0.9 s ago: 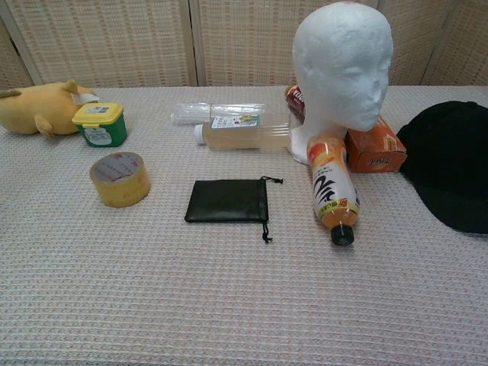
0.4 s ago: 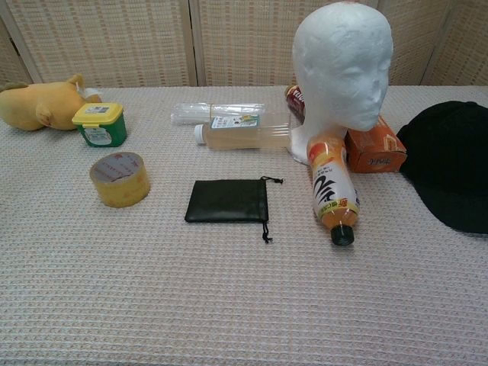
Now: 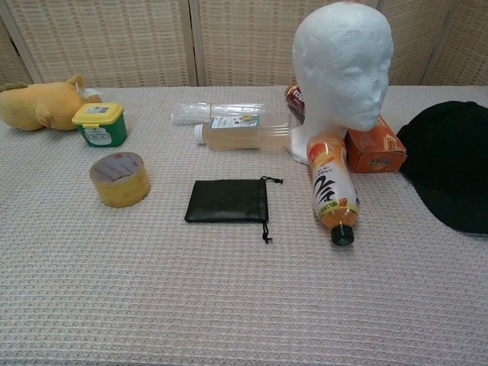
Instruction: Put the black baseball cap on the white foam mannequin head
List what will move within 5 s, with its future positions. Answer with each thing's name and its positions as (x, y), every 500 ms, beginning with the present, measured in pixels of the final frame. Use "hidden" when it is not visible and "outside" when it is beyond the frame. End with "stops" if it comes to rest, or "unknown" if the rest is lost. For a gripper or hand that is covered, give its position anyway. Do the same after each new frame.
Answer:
black baseball cap: (456, 164) (456, 164) (456, 164) (456, 160) (458, 139) (462, 120) (465, 108) (450, 68) (409, 32) (368, 18) (350, 35)

